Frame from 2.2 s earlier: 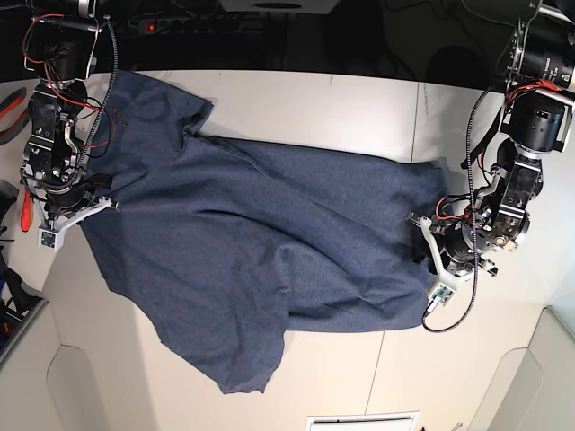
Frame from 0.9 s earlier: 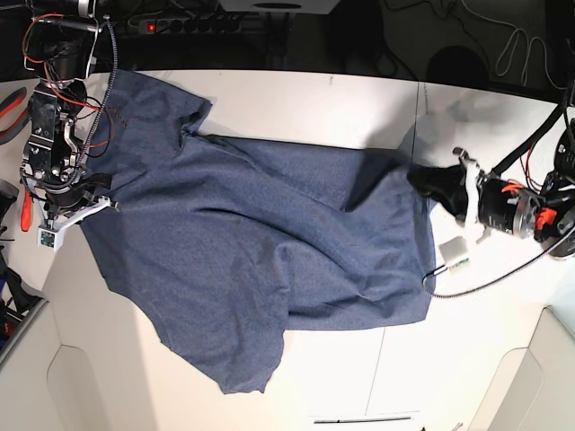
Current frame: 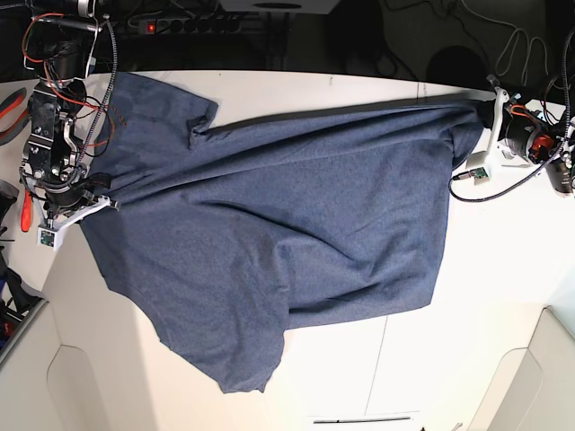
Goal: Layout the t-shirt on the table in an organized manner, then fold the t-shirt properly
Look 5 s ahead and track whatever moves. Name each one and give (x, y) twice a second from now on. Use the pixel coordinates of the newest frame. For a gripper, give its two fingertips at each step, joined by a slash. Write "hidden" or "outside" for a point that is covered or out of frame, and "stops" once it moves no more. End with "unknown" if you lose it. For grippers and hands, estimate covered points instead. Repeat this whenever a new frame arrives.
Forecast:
blue t-shirt: (258, 218) (258, 217) (258, 217) (258, 217) (258, 217) (258, 217) (258, 217) (257, 217) (254, 220) (243, 220) (243, 224)
robot's left gripper: (486, 115)/(482, 108) (557, 190)/(542, 173) (525, 209)/(509, 194) (492, 271)/(474, 271) (468, 280)/(448, 285) (427, 280)/(412, 283) (441, 282)/(416, 283) (438, 264)/(414, 267) (405, 307)/(403, 307) (334, 248)/(333, 247) (326, 306)/(308, 296)
robot's right gripper: (78, 211)/(78, 211) (77, 213)/(77, 213) (61, 262)/(61, 262) (285, 254)/(268, 262) (271, 205)/(256, 214) stops

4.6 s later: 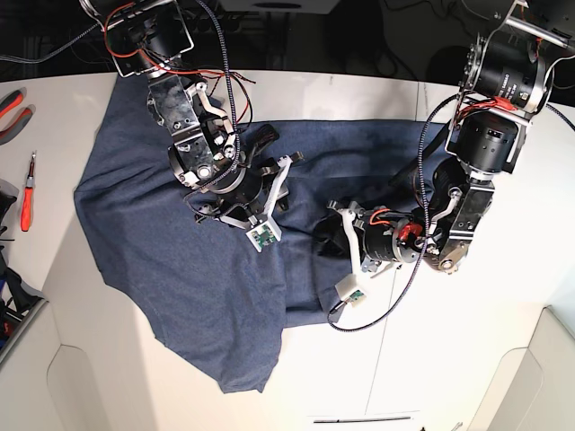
blue t-shirt: (241, 220) (243, 224) (246, 223) (248, 222) (246, 222) (248, 222) (260, 225) (270, 226) (269, 223) (265, 221) (261, 218)
robot's left gripper: (332, 246)/(319, 235) (337, 326)/(319, 318) (373, 272)/(356, 263) (407, 275)/(394, 268) (401, 254)/(383, 244) (383, 237)/(381, 236) (462, 247)/(460, 247) (514, 260)/(499, 254) (515, 292)/(498, 291) (502, 293)/(486, 293) (478, 292)/(462, 292)
robot's right gripper: (271, 205)/(256, 213) (271, 205)/(256, 213) (271, 205)/(256, 213) (271, 205)/(257, 213) (270, 205)/(256, 213) (270, 205)/(257, 212) (270, 205)/(257, 212) (271, 204)/(258, 212) (267, 207)/(254, 215) (316, 283)/(299, 290) (289, 255)/(289, 255)

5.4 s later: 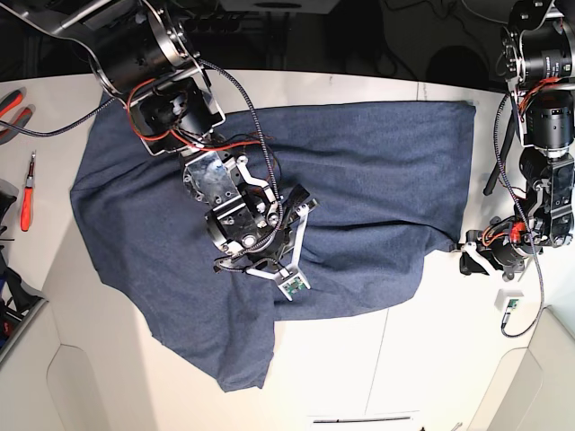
blue t-shirt: (257, 215) (252, 213) (247, 211) (243, 210) (241, 210) (241, 210) (241, 211) (247, 215) (254, 216) (256, 212) (256, 211)
robot's left gripper: (480, 271)/(461, 270) (457, 296)/(438, 296) (420, 273)/(402, 271) (356, 277)/(340, 276) (352, 301)/(336, 302) (347, 291)/(332, 291) (345, 312)/(343, 312) (361, 318)/(360, 317) (435, 345)/(433, 344) (498, 361)/(475, 357) (494, 356)/(471, 352)
robot's right gripper: (259, 221)/(258, 222) (256, 207)/(255, 208) (257, 206)/(256, 206) (257, 206)/(256, 206) (257, 206)/(256, 206) (258, 206)/(257, 207) (258, 206)/(257, 207) (258, 206)/(257, 207) (263, 206)/(262, 206) (270, 203)/(269, 203) (271, 228)/(265, 232)

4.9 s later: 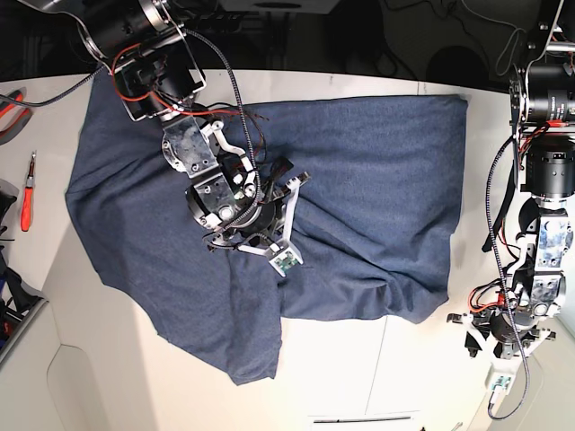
blue t-shirt: (256, 211) (254, 209) (254, 209) (254, 209) (263, 219) (294, 228) (317, 233) (317, 233) (317, 233) (314, 233) (307, 232)
robot's left gripper: (494, 357)/(471, 353) (480, 352)/(464, 349) (426, 267)/(425, 267) (423, 180)/(422, 180) (442, 173)/(441, 173) (510, 216)/(509, 216) (510, 234)/(509, 234) (502, 300)/(501, 300) (437, 329)/(436, 329) (448, 309)/(447, 309) (470, 298)/(469, 298)
robot's right gripper: (268, 220)/(267, 220) (268, 316)/(255, 323) (108, 304)/(107, 304) (102, 250)/(101, 250) (112, 230)/(112, 230) (159, 233)/(159, 233) (189, 273)/(189, 273) (185, 322)/(184, 322) (189, 348)/(189, 348) (139, 291)/(139, 291) (109, 286)/(108, 287)

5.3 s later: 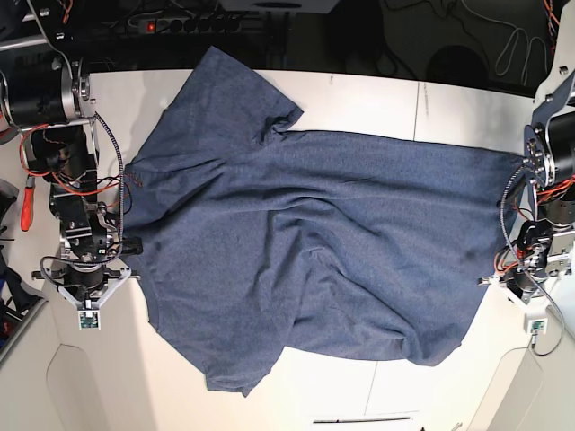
blue t-shirt: (304, 231) (302, 231) (302, 231) (302, 231) (302, 231) (303, 229) (304, 228) (305, 226) (306, 223) (307, 217) (307, 212)
robot's left gripper: (511, 301)/(510, 301) (525, 278)/(524, 278) (436, 211)/(423, 211) (417, 214)/(402, 211) (425, 218)/(411, 216) (514, 219)/(503, 223) (538, 150)/(524, 159) (532, 174)/(520, 187) (522, 177)/(522, 178) (529, 157)/(528, 158) (547, 143)/(547, 144)
robot's right gripper: (87, 309)/(87, 309) (80, 266)/(80, 266) (85, 177)/(73, 168) (133, 159)/(125, 148) (176, 153)/(169, 147) (182, 138)/(181, 137) (183, 137)/(183, 137) (179, 137)/(179, 137) (181, 135)/(180, 135) (159, 139)/(158, 138) (146, 118)/(146, 117)

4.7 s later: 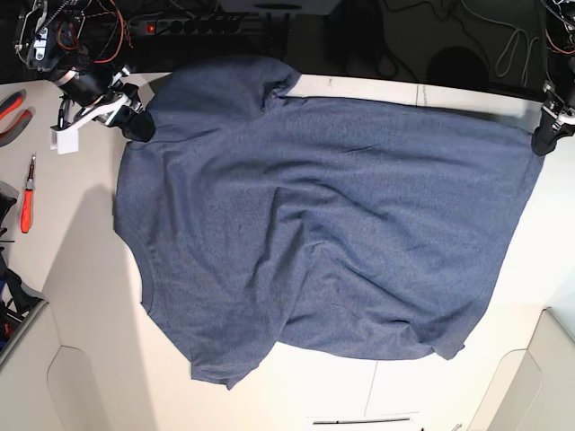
blue t-shirt: (307, 215) (307, 210) (307, 208) (309, 211) (313, 201) (311, 212) (309, 224) (306, 237) (305, 246) stops
robot's left gripper: (542, 150)/(541, 151) (542, 144)/(541, 144) (541, 144)/(541, 145) (560, 139)/(559, 140) (556, 112)/(555, 112) (540, 178)/(539, 179) (533, 209)/(531, 209) (541, 215)/(540, 216) (539, 228)/(537, 228) (525, 223)/(511, 225) (543, 226)/(529, 230)
robot's right gripper: (146, 134)/(145, 134) (150, 117)/(149, 116) (137, 122)/(137, 122) (135, 120)/(134, 120) (142, 105)/(141, 105) (159, 186)/(158, 186) (168, 201)/(167, 201) (137, 212)/(136, 212) (130, 237)/(129, 236) (149, 219)/(129, 213) (134, 257)/(111, 253)

